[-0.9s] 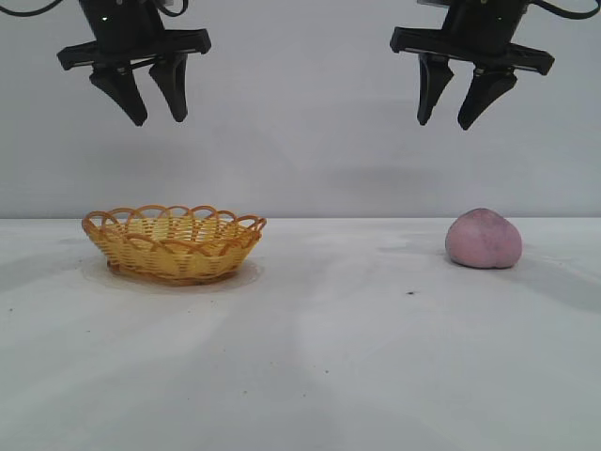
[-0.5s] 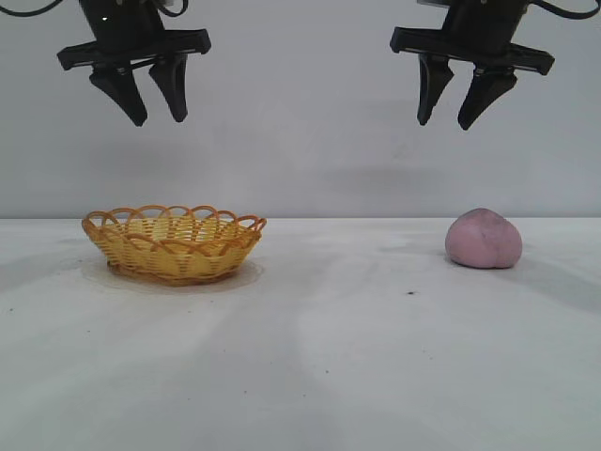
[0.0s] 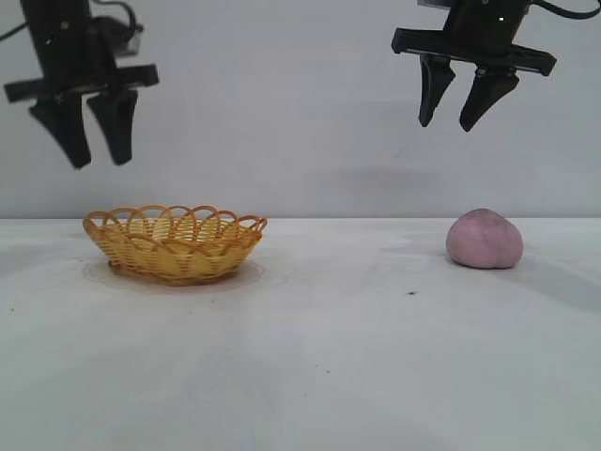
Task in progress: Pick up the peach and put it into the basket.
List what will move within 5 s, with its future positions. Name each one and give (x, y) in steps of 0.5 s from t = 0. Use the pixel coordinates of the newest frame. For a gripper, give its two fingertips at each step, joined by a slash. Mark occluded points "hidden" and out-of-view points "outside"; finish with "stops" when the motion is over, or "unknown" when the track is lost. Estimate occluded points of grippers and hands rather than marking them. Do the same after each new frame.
yellow wicker basket: (174, 244) (176, 245) (232, 257) (289, 268) (318, 274) stops
left gripper: (81, 167)/(121, 164) (100, 225)/(128, 227) (142, 248)/(167, 241) (183, 272)/(206, 254) (190, 294)/(236, 257) (65, 263)/(83, 248) outside outside outside outside outside
right gripper: (424, 126)/(466, 131) (424, 127)/(466, 132) (432, 129)/(475, 134) (439, 132)/(483, 136) (443, 133)/(487, 137) (441, 133)/(486, 137) (440, 134)/(485, 138) (440, 136)/(485, 140) (439, 137)/(483, 140) (439, 139)/(482, 142) (451, 184)/(496, 189)

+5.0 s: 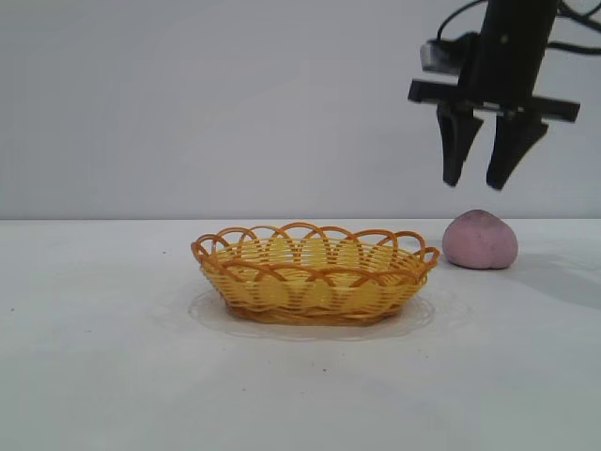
pink peach: (483, 241) (465, 223) (316, 163) (322, 254) (321, 260) stops
right gripper: (451, 184)/(496, 189) (453, 204)/(471, 196) (309, 141)/(332, 128) (313, 235)/(343, 226) (450, 179)/(510, 177) outside outside outside outside outside outside

